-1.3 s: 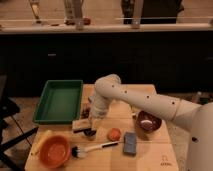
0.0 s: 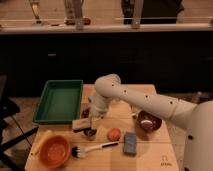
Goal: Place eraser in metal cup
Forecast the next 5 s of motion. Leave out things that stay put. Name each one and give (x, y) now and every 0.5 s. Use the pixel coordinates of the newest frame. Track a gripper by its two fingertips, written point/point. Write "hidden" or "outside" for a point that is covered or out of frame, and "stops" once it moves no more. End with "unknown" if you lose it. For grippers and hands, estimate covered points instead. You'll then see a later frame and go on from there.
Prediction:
beige and black eraser: (83, 125) (83, 125) (83, 124) (82, 125) (82, 126) (82, 127) (84, 127) (86, 128) (86, 128) (87, 128) (89, 129)
robot gripper: (94, 128)/(92, 121) (94, 128)/(92, 121) (94, 128)/(92, 121) (93, 129)/(91, 121) (92, 130)/(91, 122) (93, 130)/(92, 123) (95, 131)/(94, 124) (97, 132)/(96, 124) (97, 132)/(96, 125) (98, 133)/(97, 125) (99, 133)/(98, 126)

